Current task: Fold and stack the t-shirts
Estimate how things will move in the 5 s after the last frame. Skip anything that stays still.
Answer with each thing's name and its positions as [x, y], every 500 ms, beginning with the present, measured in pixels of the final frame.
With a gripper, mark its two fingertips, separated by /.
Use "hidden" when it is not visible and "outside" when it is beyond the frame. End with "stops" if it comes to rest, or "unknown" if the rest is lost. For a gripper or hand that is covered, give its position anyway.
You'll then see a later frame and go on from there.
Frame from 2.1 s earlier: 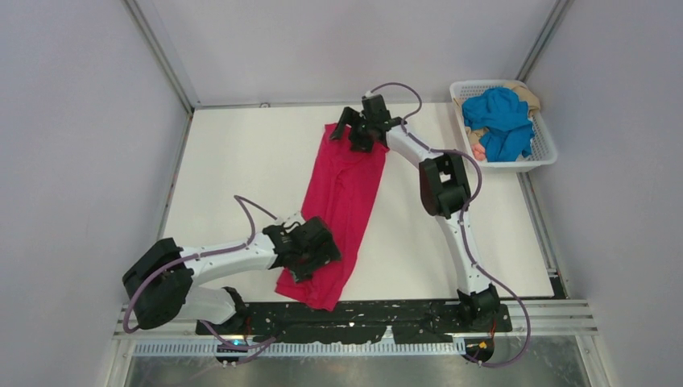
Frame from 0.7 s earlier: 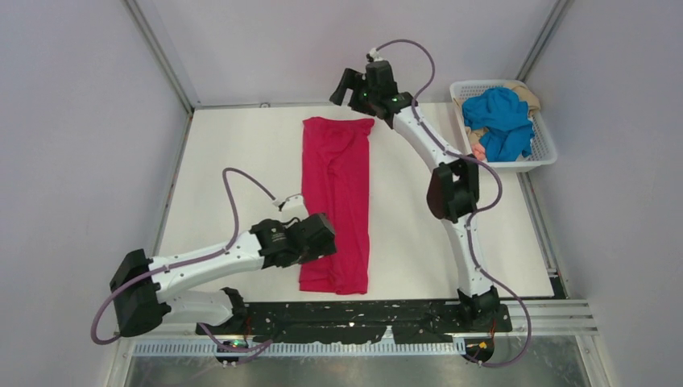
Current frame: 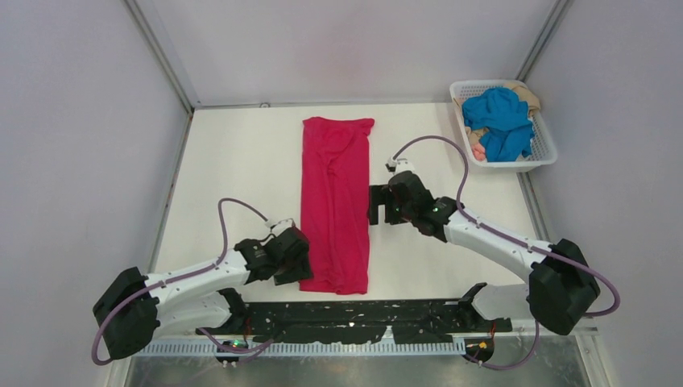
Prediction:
red t-shirt: [336, 205] [336, 205] [336, 205] [334, 208] [333, 208] [334, 192] [335, 182] stops
robot's left gripper: [295, 279]/[312, 275] [303, 281]/[304, 281] [302, 282]/[303, 282] [299, 284]/[300, 284] [297, 284]/[298, 284] [302, 239]/[303, 239] [306, 196]/[306, 196] [302, 191]/[303, 191] [306, 188]/[307, 187] [280, 184]/[307, 170] [266, 222]/[292, 207]
robot's right gripper: [369, 213]/[397, 210] [356, 268]/[382, 255] [354, 294]/[371, 283] [363, 296]/[364, 295] [360, 299]/[361, 299] [355, 240]/[357, 239] [358, 196]/[359, 196] [359, 186]/[360, 186] [361, 180]/[362, 180] [352, 162]/[377, 161] [310, 201]/[332, 195]

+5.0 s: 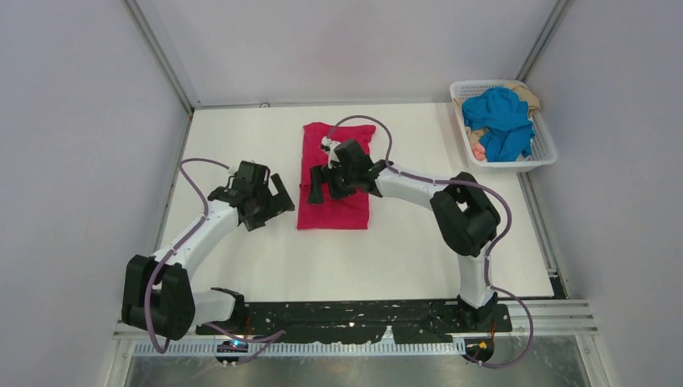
red t-shirt: [335, 176] [335, 176] [335, 176] [335, 176] [335, 176] [338, 200] [342, 218] [344, 223] [345, 219] stops
robot's left gripper: [265, 222]/[292, 207] [269, 233]/[295, 218] [289, 227]/[305, 218] [303, 224]/[304, 224] [304, 224]/[305, 223] [295, 242]/[296, 241] [285, 245]/[286, 245] [294, 213]/[295, 213] [311, 183]/[312, 183] [317, 180]/[317, 180] [300, 185]/[328, 176]
robot's right gripper: [310, 201]/[331, 195] [312, 153]/[336, 152] [350, 189]/[374, 188] [360, 223]/[383, 226] [359, 226]/[367, 227] [367, 251]/[367, 251] [372, 266]/[372, 266] [383, 234]/[383, 234] [389, 212]/[390, 212] [386, 205]/[387, 206] [382, 189]/[404, 199]

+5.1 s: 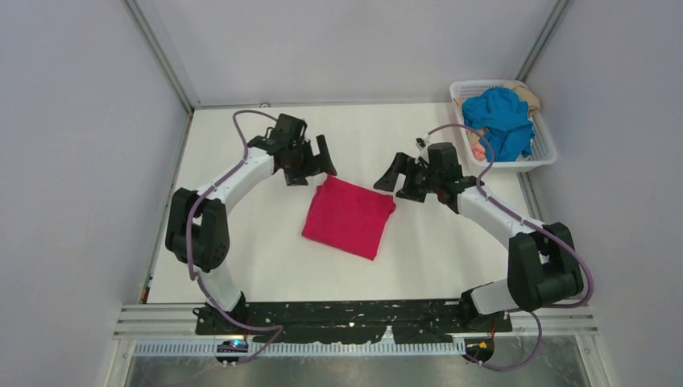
red t-shirt: [347, 217] [347, 218] [346, 215] [346, 215] [341, 209] [321, 182] [287, 158] [253, 146] [242, 142] [237, 142] [237, 142]
robot's left gripper: [310, 183]/[336, 173] [327, 197]/[352, 187] [315, 201]/[341, 191] [300, 216]/[324, 208] [318, 215]/[322, 214] [298, 170]/[299, 170] [255, 141]/[256, 140] [224, 142]/[225, 141] [216, 136]/[217, 135] [201, 140]/[221, 128] [206, 124]/[234, 110]
robot's right gripper: [375, 187]/[395, 194] [365, 197]/[386, 206] [360, 183]/[381, 192] [385, 178]/[409, 186] [394, 194]/[419, 203] [401, 186]/[427, 195] [415, 178]/[442, 187] [421, 181]/[449, 191] [423, 181]/[451, 191] [424, 183]/[452, 193] [426, 188]/[454, 197]

